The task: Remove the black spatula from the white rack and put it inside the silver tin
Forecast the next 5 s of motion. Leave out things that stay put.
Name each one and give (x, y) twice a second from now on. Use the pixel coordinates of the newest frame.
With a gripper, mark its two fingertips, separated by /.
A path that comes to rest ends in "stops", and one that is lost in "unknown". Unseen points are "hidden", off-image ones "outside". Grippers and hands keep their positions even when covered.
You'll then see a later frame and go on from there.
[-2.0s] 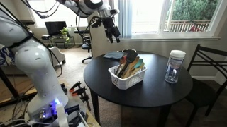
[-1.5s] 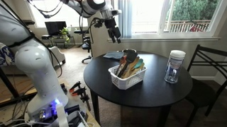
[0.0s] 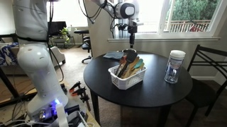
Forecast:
gripper: (132, 48)/(133, 45) (133, 51)/(135, 48) (131, 54)/(132, 52) (132, 50)/(133, 51) (133, 48)/(135, 49) (132, 50)/(133, 51) (129, 53)/(131, 54) (128, 55)/(129, 56) (129, 54)/(129, 54) stops

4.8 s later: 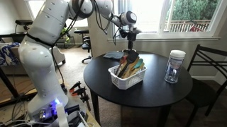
black spatula: (128, 63) (128, 63) (129, 62) (133, 56) (137, 46) (136, 37) (133, 28) (130, 27) (129, 33) (129, 38) (128, 43)
gripper: (129, 54)/(130, 55) (130, 54)/(130, 55) (130, 54)/(130, 54) (132, 49)/(132, 49) (134, 35)/(134, 36) (132, 28)/(132, 28) (128, 18)/(128, 18) (126, 19)/(126, 19) (125, 26)/(125, 25) (126, 29)/(126, 29) (124, 36)/(124, 35)

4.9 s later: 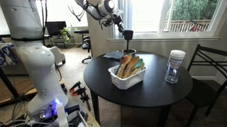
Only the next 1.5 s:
black spatula: (128, 43) (130, 47) (134, 51) (134, 51)

